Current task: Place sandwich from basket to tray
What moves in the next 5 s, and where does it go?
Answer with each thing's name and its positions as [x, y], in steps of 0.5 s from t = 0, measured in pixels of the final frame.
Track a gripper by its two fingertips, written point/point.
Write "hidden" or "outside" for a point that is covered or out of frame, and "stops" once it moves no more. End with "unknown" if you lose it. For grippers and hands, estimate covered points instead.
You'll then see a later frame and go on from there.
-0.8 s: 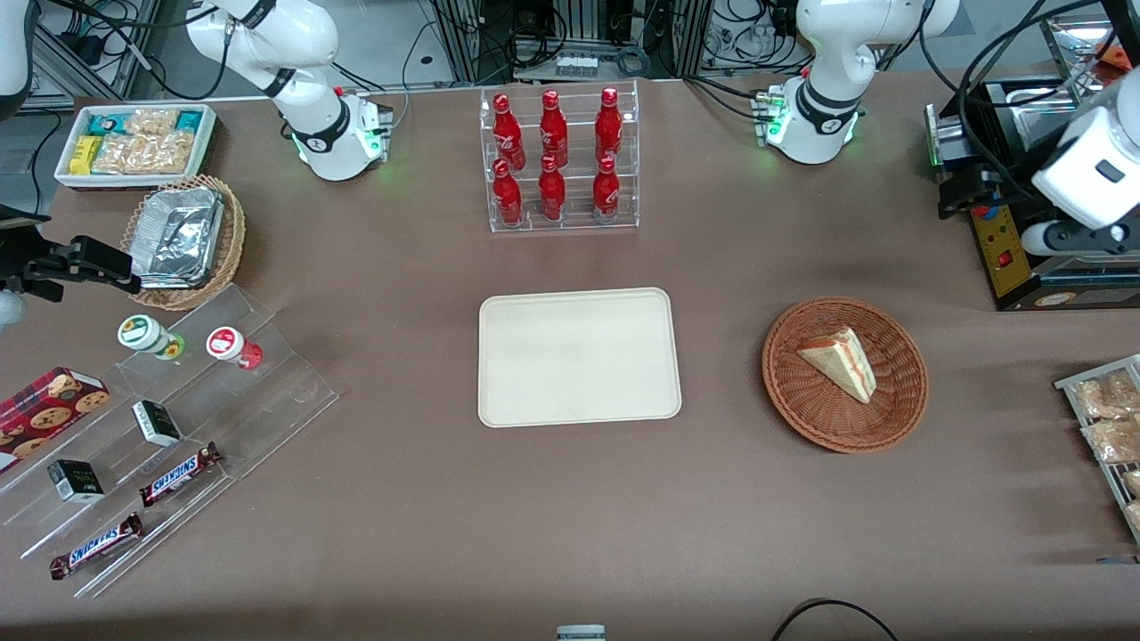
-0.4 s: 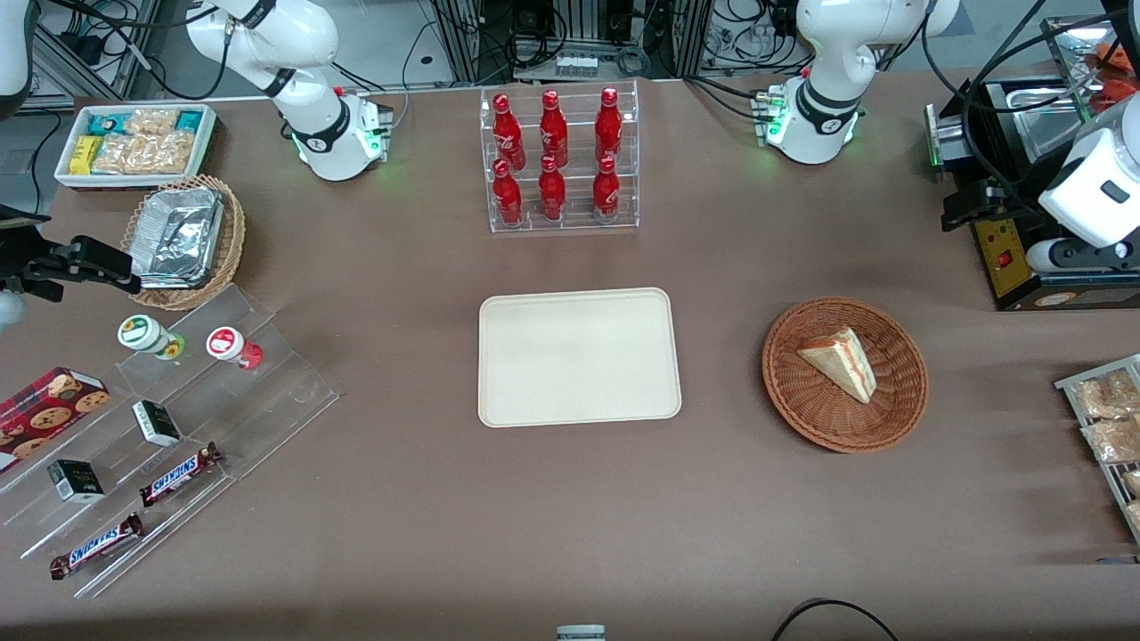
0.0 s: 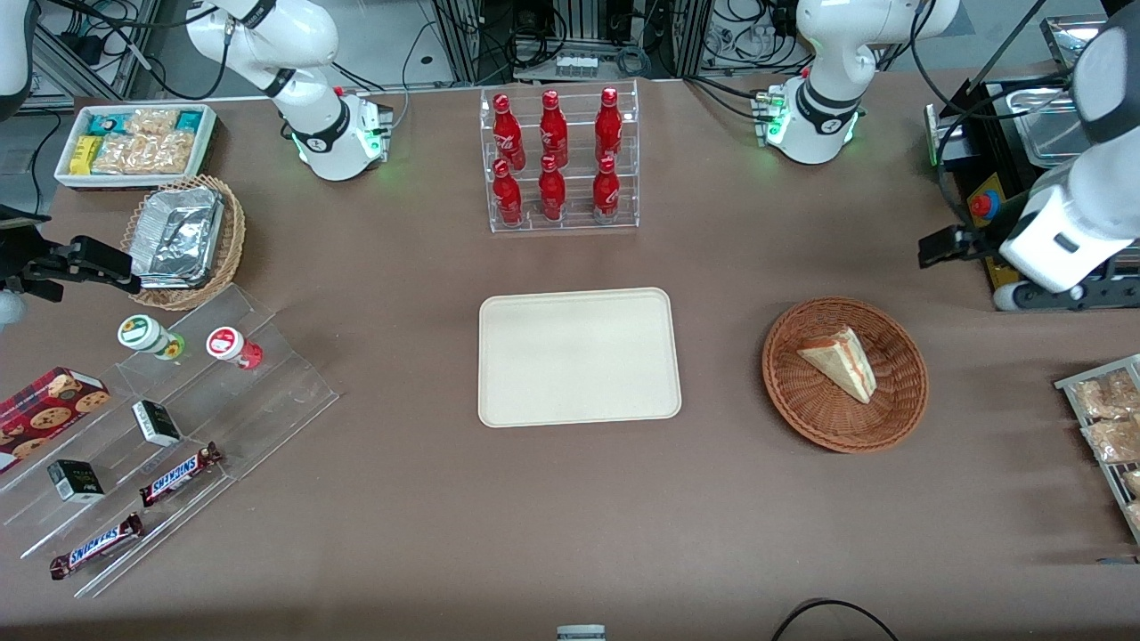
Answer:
triangular sandwich: [841, 361] [841, 361] [841, 361] [841, 361] [841, 361] [847, 359] [833, 353] [736, 369] [673, 369] [613, 368] [581, 365]
gripper: [924, 261]/[992, 257] [886, 311]/[940, 291] [847, 347]/[884, 314] [834, 358]/[866, 326] [823, 361]/[851, 333] [832, 353]/[842, 342] [827, 333]/[835, 327] [727, 337]/[737, 334] [633, 337]/[642, 335] [582, 339]/[591, 338] [576, 344]/[585, 343]

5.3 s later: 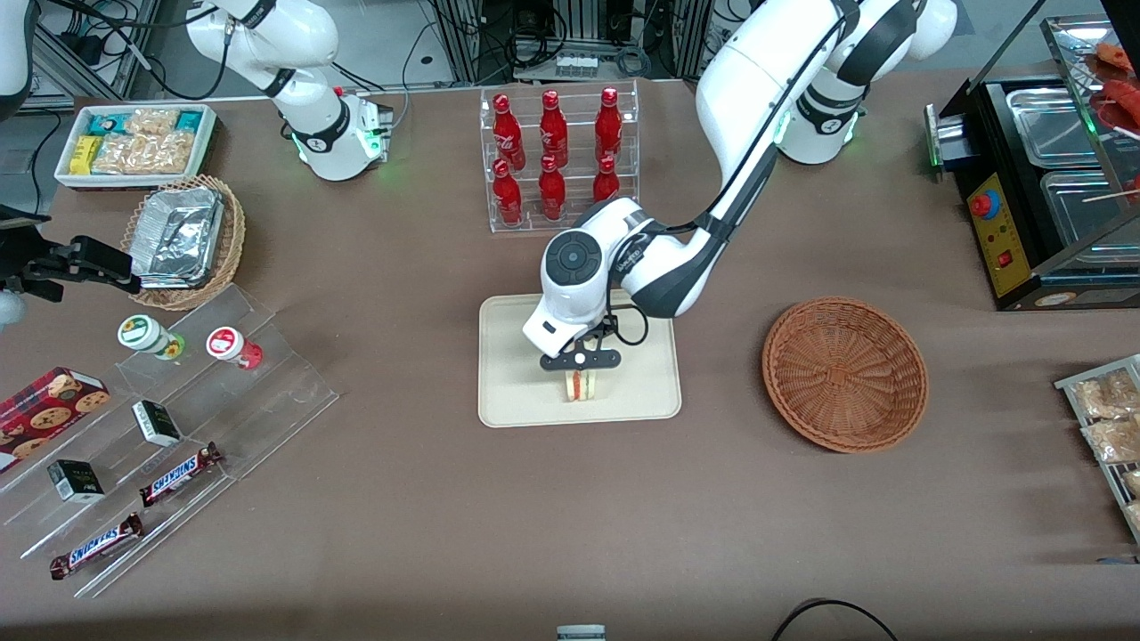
gripper: [575, 342]/[584, 341] [579, 341]/[588, 340] [568, 341]/[596, 339] [556, 336]/[605, 331] [574, 321]/[629, 316] [645, 342]/[704, 335] [729, 343]/[793, 341] [790, 300]/[858, 304] [831, 303]/[900, 304] [886, 301]/[956, 302] [931, 290]/[1001, 288]

